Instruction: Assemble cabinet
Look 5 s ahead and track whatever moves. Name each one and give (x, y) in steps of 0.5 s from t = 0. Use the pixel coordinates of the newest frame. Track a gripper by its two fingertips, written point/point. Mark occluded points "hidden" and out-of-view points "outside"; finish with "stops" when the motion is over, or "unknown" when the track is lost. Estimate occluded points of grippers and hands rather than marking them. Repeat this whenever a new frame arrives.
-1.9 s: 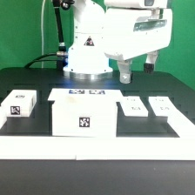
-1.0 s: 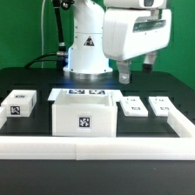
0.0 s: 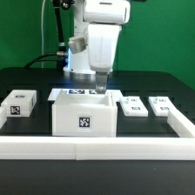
white cabinet body: (85, 113) (85, 113) (85, 113) (85, 113) (85, 113) (84, 111) (84, 110) (105, 118) (111, 120) (135, 122) (149, 124)
gripper: (101, 91)/(103, 83) (101, 93)/(100, 85) (95, 98)/(96, 88) (98, 109)/(98, 97) (98, 110)/(98, 98) (98, 104)/(98, 103) (98, 104)/(98, 103) (108, 110)/(108, 110) (116, 112)/(116, 111) (141, 114)/(140, 113) (157, 117)/(157, 116)

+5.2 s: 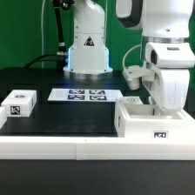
white cabinet door: (162, 106) (162, 106) (162, 106) (162, 106) (162, 106) (162, 106) (162, 106) (162, 106) (162, 106) (163, 106) (158, 101)
gripper: (158, 117)/(157, 117) (159, 120)/(155, 114) (161, 124)/(152, 111) (157, 107)/(150, 96) (157, 92)/(152, 85) (158, 95)/(153, 87) (166, 103)/(161, 94) (166, 104)/(163, 98) (163, 103)/(162, 102) (162, 103)/(162, 102) (153, 88)/(152, 87)

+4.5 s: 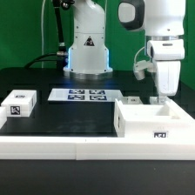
white cabinet door: (163, 106) (158, 101) (154, 97) (152, 95) (152, 95) (152, 95) (152, 95) (153, 96) (155, 99) (158, 102) (161, 106)
gripper: (162, 103)/(162, 102) (153, 88)/(152, 87) (150, 89)/(149, 89) (151, 91)/(151, 91) (151, 91)/(151, 90) (151, 90)/(151, 90) (151, 91)/(151, 90) (153, 93)/(152, 92) (153, 94)/(152, 94) (156, 97)/(155, 97) (160, 102)/(159, 101)

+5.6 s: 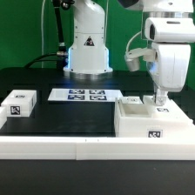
white cabinet door: (161, 107) (166, 111) stops
gripper: (160, 103)/(159, 102) (164, 107)/(163, 106) (164, 108)/(162, 105) (167, 112)/(159, 101) (160, 92)/(153, 84) (153, 87)/(148, 79) (147, 88)/(142, 80) (140, 91)/(136, 83) (140, 97)/(137, 88) (136, 107)/(134, 96) (136, 109)/(133, 98)

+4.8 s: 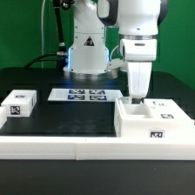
white cabinet door: (134, 106) (134, 106) (134, 106) (133, 107) (133, 108) (131, 98) (128, 92) (129, 93) (130, 93) stops
gripper: (136, 109)/(133, 98) (136, 109)/(133, 98) (136, 107)/(134, 98) (134, 104)/(133, 101) (134, 103)/(133, 102) (133, 94)/(132, 93) (129, 86)/(129, 85) (130, 85)/(130, 84) (131, 87)/(131, 86) stops

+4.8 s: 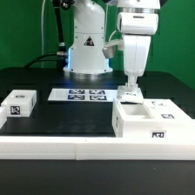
white cabinet door: (130, 94) (129, 95) (128, 95) (129, 96) (129, 95) (128, 97) (128, 97) (134, 102) (137, 106) (139, 109) (141, 111)
gripper: (132, 87)/(132, 87) (132, 88)/(132, 87) (130, 89)/(130, 89) (130, 89)/(130, 88) (130, 89)/(129, 88) (129, 89)/(129, 88) (128, 91)/(127, 90) (133, 94)/(132, 93) (135, 97)/(135, 96) (138, 101)/(137, 100) (140, 105)/(139, 104)

